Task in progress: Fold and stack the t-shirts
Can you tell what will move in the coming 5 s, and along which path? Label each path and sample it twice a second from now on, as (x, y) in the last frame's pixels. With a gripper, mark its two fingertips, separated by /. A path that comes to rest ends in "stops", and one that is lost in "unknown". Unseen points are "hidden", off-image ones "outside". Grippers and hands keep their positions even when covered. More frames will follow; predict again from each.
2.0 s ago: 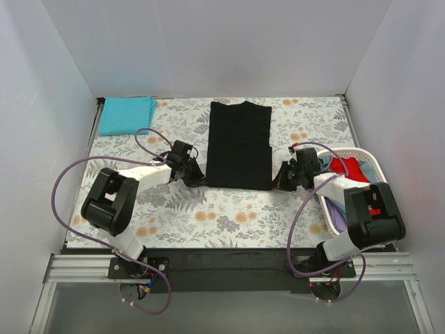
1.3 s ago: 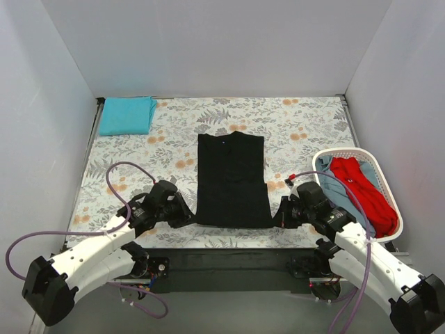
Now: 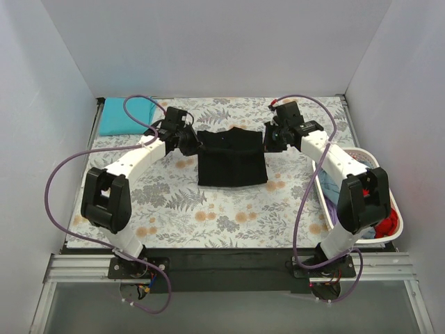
black t-shirt: (232, 158) (229, 143) (229, 143) (226, 172) (224, 183) (224, 176) (225, 169) (225, 165) (225, 161) (223, 159) (222, 157)
robot's left gripper: (204, 150)/(206, 150) (203, 130)/(204, 129) (199, 144)/(200, 143) (199, 206)/(200, 205) (192, 207)/(193, 206) (197, 178)/(198, 177) (194, 156)/(195, 155) (197, 141)/(198, 140) (198, 137)/(199, 136) (195, 137)/(196, 136) (179, 127)/(184, 121)
robot's right gripper: (261, 150)/(261, 150) (258, 134)/(258, 134) (260, 144)/(260, 144) (257, 209)/(257, 209) (258, 210)/(258, 210) (261, 175)/(261, 175) (258, 158)/(258, 158) (256, 145)/(256, 145) (256, 139)/(256, 139) (251, 135)/(251, 135) (249, 129)/(263, 131)

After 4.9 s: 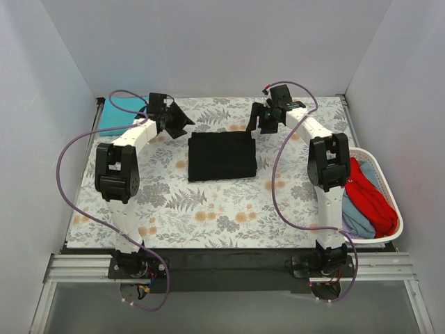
robot's left gripper: (186, 132)/(193, 124) (205, 141)/(206, 140) (212, 170)/(213, 170) (209, 143)/(210, 142) (199, 140)/(200, 139) (196, 135)/(200, 129) (184, 136)/(191, 130) (184, 156)/(192, 150) (189, 158)/(197, 152) (192, 158)/(200, 153) (195, 155)/(196, 154)
robot's right gripper: (247, 130)/(260, 133) (236, 142)/(243, 143) (241, 174)/(245, 175) (235, 138)/(240, 139) (240, 135)/(243, 137) (250, 130)/(253, 133) (243, 152)/(247, 153) (247, 173)/(251, 175) stops

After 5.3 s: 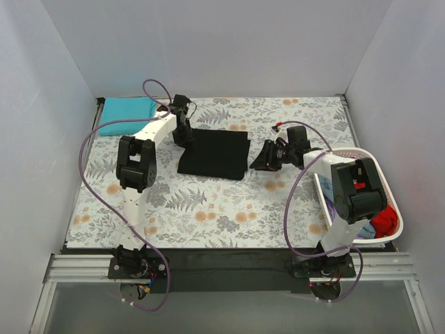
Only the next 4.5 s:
black t-shirt: (215, 154) (187, 134) (168, 119) (156, 110) (153, 109) (149, 106) (145, 103) (143, 101) (141, 102) (136, 108)
robot's left gripper: (188, 148)/(189, 148) (160, 123)/(162, 123) (140, 103)/(142, 103) (131, 93)/(133, 93) (129, 93)/(131, 93) (124, 91)/(126, 91) (122, 88)/(123, 88) (122, 80)/(123, 80) (121, 83)/(123, 83) (91, 100)/(104, 96)
robot's right gripper: (250, 166)/(254, 168) (245, 180)/(250, 181) (248, 184)/(253, 185) (246, 192)/(251, 192) (243, 192)/(248, 192) (242, 193)/(247, 193) stops

